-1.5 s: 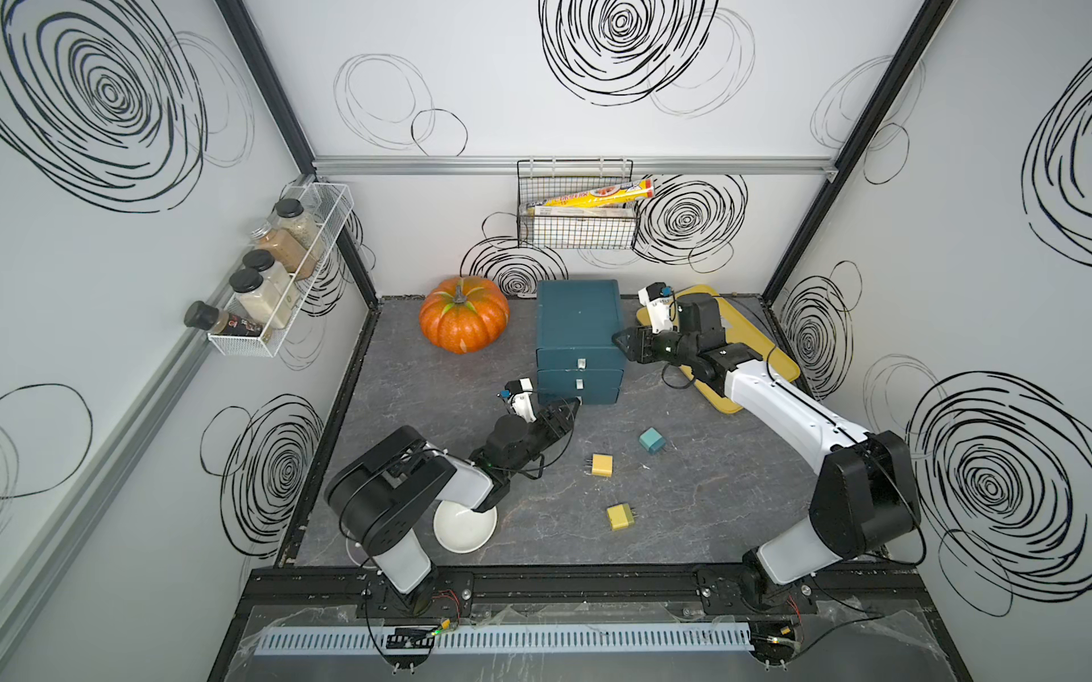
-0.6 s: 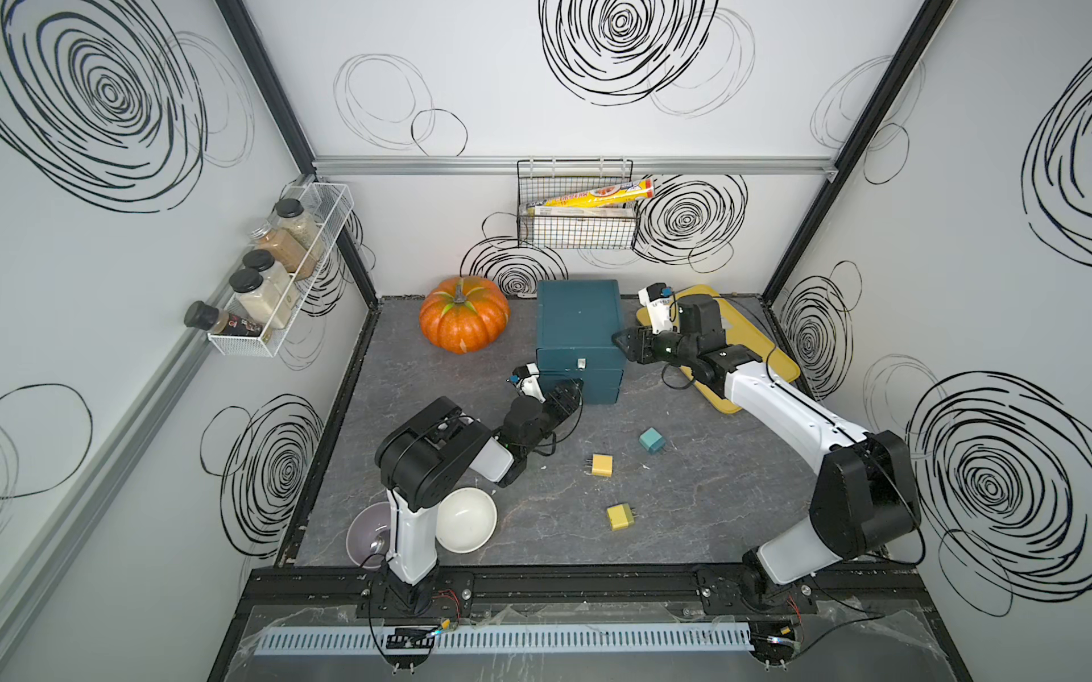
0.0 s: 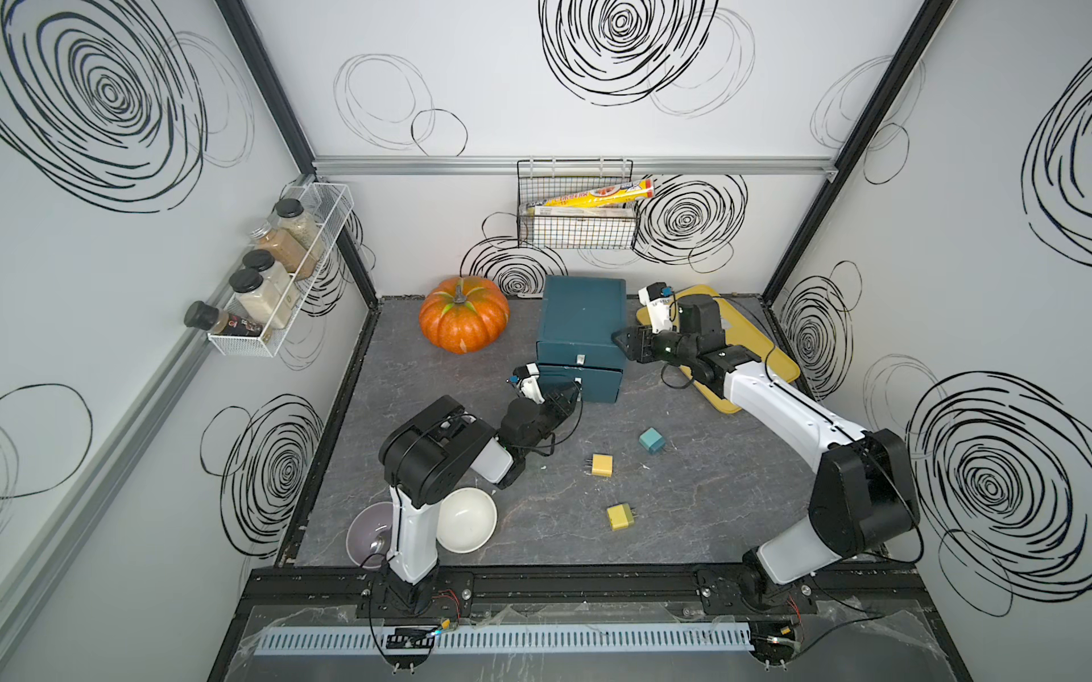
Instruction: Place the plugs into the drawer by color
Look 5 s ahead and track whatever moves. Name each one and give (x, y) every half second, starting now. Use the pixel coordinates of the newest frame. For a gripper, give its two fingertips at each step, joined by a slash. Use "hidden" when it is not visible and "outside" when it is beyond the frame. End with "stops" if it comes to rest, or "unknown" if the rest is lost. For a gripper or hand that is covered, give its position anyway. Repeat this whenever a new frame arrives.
teal drawer: (578, 367) (578, 383) (577, 400) stops
robot's left gripper: (579, 386)/(580, 386) (570, 422)/(571, 422) (571, 434)/(572, 434) (574, 436)/(577, 434) (560, 433)/(576, 427) (535, 428)/(557, 422) (563, 439)/(592, 453) (598, 494)/(627, 535) (602, 488)/(630, 526) (606, 495)/(628, 525) (610, 504)/(623, 522)
robot's right gripper: (612, 337)/(628, 335) (611, 336)/(626, 334) (612, 333)/(627, 331) (612, 332)/(627, 331) (611, 331)/(628, 329) (624, 335)/(644, 332) (636, 409)/(656, 403) (646, 416)/(668, 412) stops

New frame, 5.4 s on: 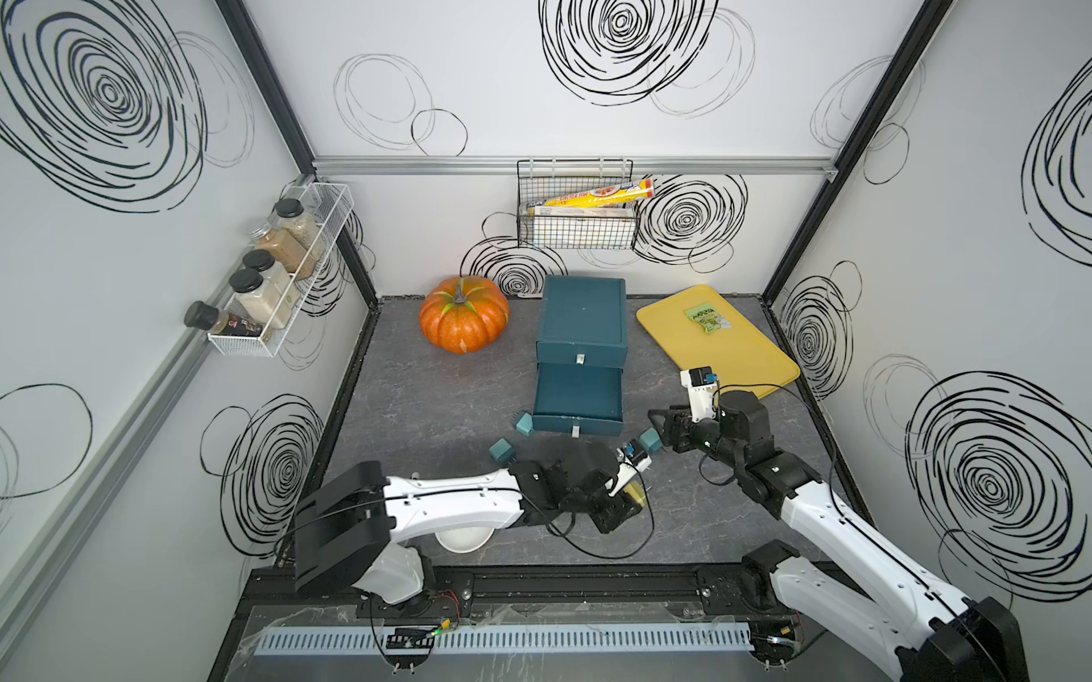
yellow plug: (633, 494) (606, 436) hidden hidden hidden hidden (572, 406) stops
robot's left gripper: (625, 491)/(638, 509) (595, 437)/(612, 448) (565, 395)/(585, 400) (563, 394)/(582, 399) (564, 394)/(583, 399) (562, 393)/(585, 399) (555, 367)/(589, 372) (518, 403)/(549, 408) stops
robot's right gripper: (648, 413)/(669, 409) (633, 421)/(647, 411) (636, 417)/(652, 407) (636, 417)/(652, 408) (635, 418)/(651, 409) (635, 418)/(651, 409) (613, 443)/(628, 428) (614, 477)/(631, 469) (601, 478)/(615, 471) (602, 499)/(616, 489) (595, 483)/(619, 467)

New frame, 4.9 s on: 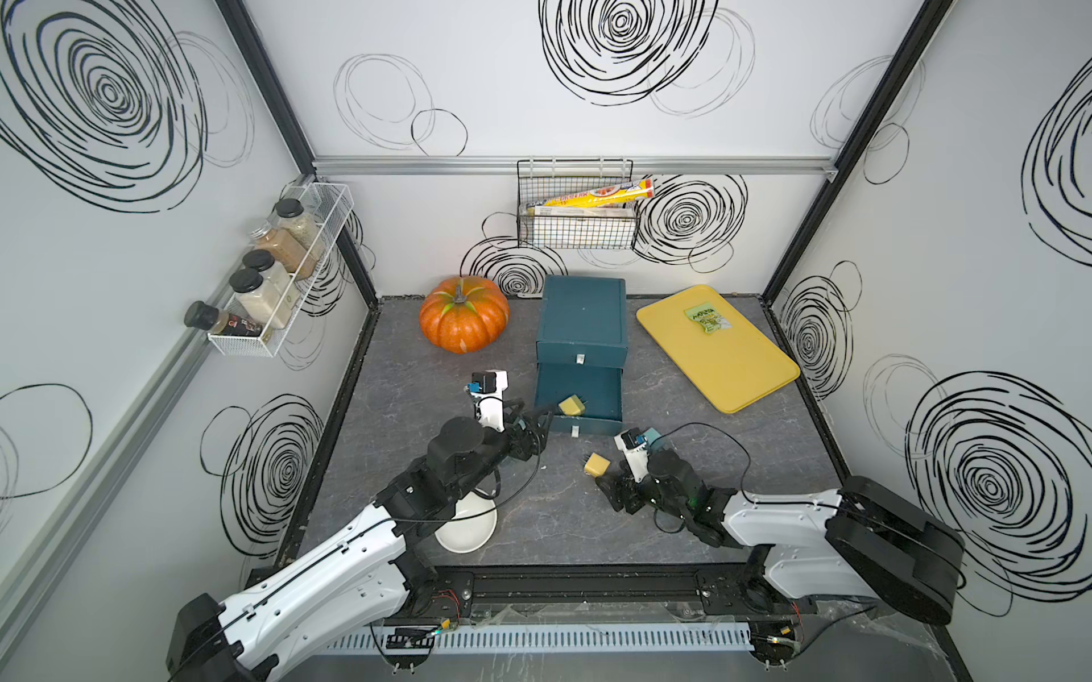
yellow plug: (595, 465) (595, 465) (593, 463) (591, 468) (590, 467) (591, 433) (592, 394) hidden hidden hidden hidden
robot's right gripper: (596, 481)/(620, 466) (584, 476)/(608, 457) (587, 475)/(602, 462) (585, 473)/(599, 463) (582, 481)/(594, 470) (578, 425)/(593, 413) (588, 402)/(604, 393) stops

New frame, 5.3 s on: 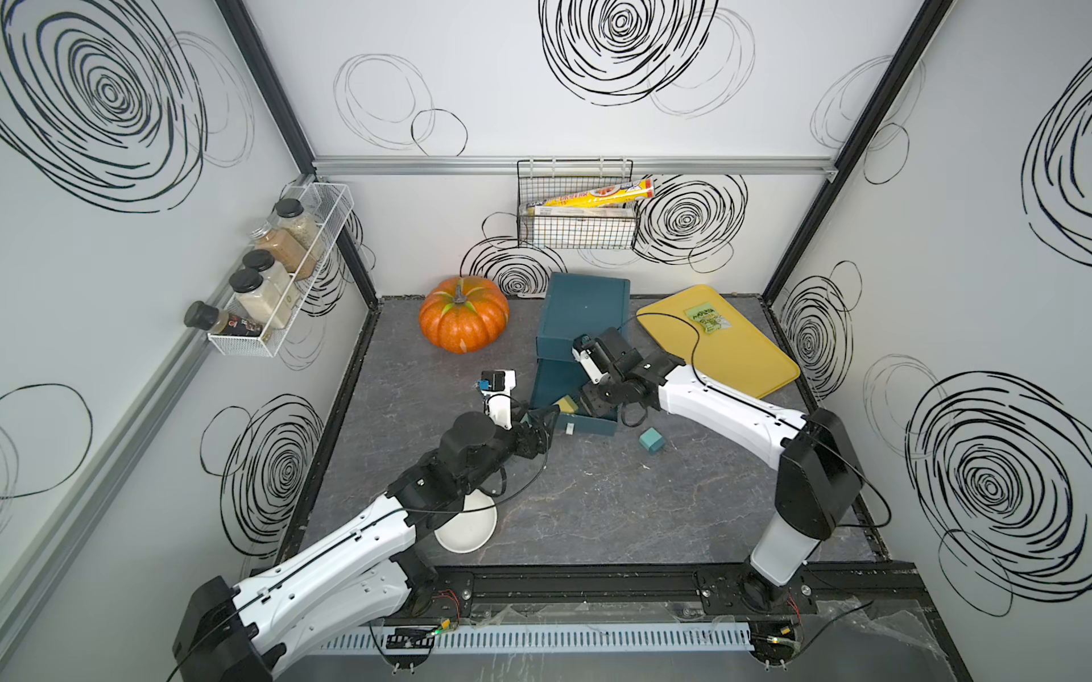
teal drawer: (573, 399) (573, 399) (573, 399) (585, 372) (585, 359) (585, 352) (585, 350) (585, 350) (584, 351) stops
yellow plug: (565, 406) (565, 406) (565, 406) (577, 382) (575, 368) hidden hidden hidden hidden hidden hidden
yellow plug: hidden (592, 401) (592, 401) (601, 375) (599, 363) hidden hidden hidden hidden hidden hidden
robot's left gripper: (527, 402)/(557, 407) (512, 304)/(547, 297) (539, 323)/(560, 321) (542, 324)/(557, 323) (542, 325)/(556, 323) (543, 324)/(557, 323) (538, 326)/(559, 324) (518, 379)/(542, 370) (548, 406)/(563, 398) (554, 412)/(565, 403) (566, 414)/(574, 407)
robot's right gripper: (584, 398)/(604, 386) (586, 428)/(599, 415) (581, 454)/(596, 442) (598, 398)/(617, 391) (582, 384)/(600, 376) (584, 378)/(603, 369) (575, 371)/(595, 362) (608, 313)/(635, 306) (611, 314)/(633, 311) (611, 330)/(627, 328) (610, 338)/(626, 335)

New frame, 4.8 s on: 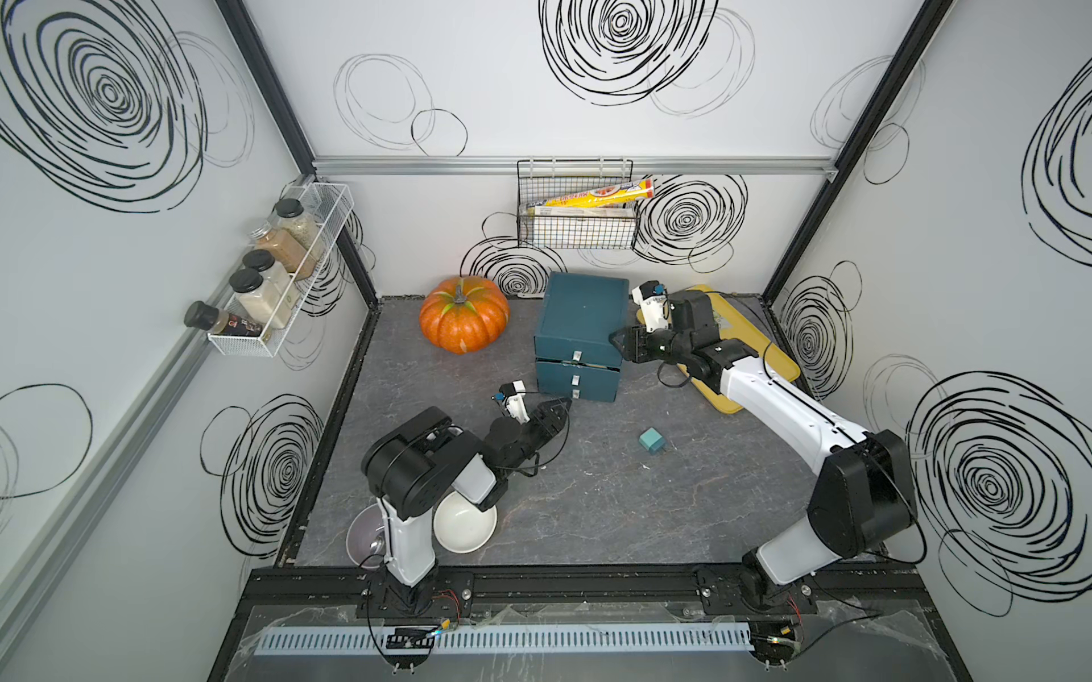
teal drawer: (577, 375) (577, 375) (577, 375) (577, 375) (577, 382) (577, 400) (577, 409) stops
robot's left gripper: (562, 409)/(571, 401) (574, 410)/(582, 403) (575, 405)/(584, 397) (575, 396)/(581, 392) (578, 404)/(580, 403) (576, 429)/(577, 429) (577, 439)/(579, 438) (574, 446)/(582, 443) (565, 443)/(593, 436) (554, 433)/(589, 430) (545, 416)/(583, 418)
robot's right gripper: (609, 339)/(625, 336) (609, 338)/(627, 335) (609, 338)/(627, 335) (609, 338)/(627, 335) (609, 338)/(627, 335) (609, 338)/(626, 335) (608, 337)/(625, 334) (607, 337)/(626, 334) (609, 338)/(633, 335) (623, 349)/(649, 345) (639, 418)/(668, 412)

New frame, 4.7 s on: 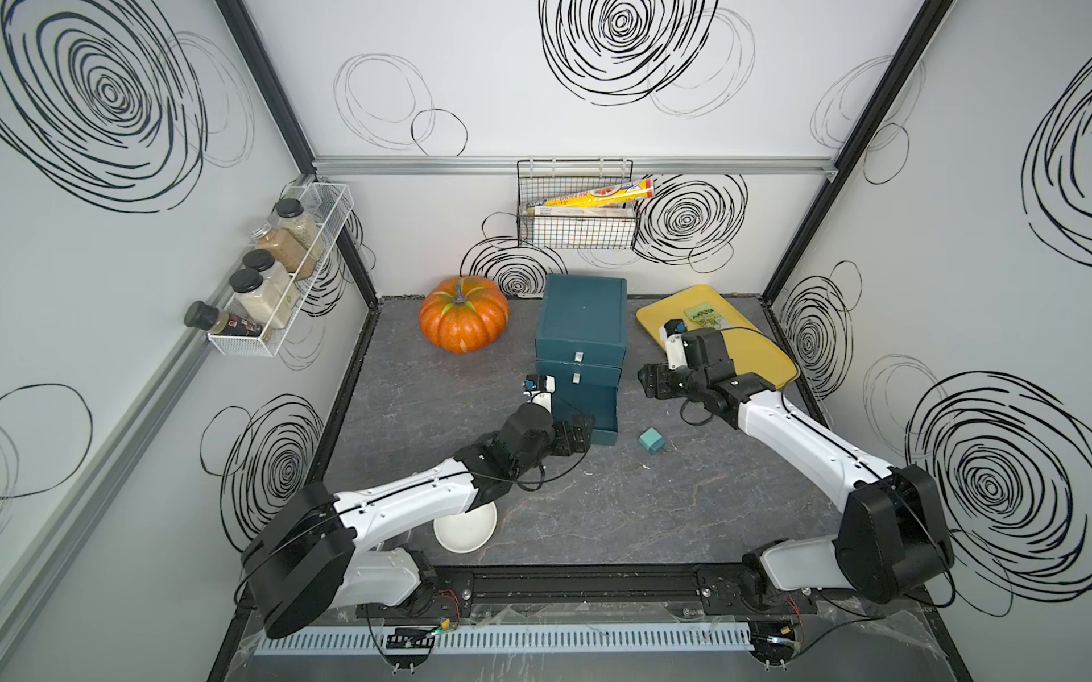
teal plug: (652, 440) (652, 440) (650, 439) (643, 433) (622, 413) (594, 406) hidden hidden hidden hidden hidden
robot's left gripper: (554, 419)/(593, 418) (535, 421)/(570, 424) (535, 417)/(568, 421) (535, 420)/(567, 424) (538, 420)/(570, 425) (535, 418)/(567, 423) (535, 419)/(566, 423) (534, 417)/(566, 422) (534, 417)/(566, 421) (530, 419)/(563, 422) (508, 406)/(548, 404)
robot's right gripper: (638, 375)/(666, 372) (642, 441)/(669, 433) (643, 445)/(663, 437) (636, 443)/(651, 439) (603, 423)/(615, 418) (583, 401)/(598, 393) (588, 412)/(604, 405) (582, 416)/(596, 408) stops

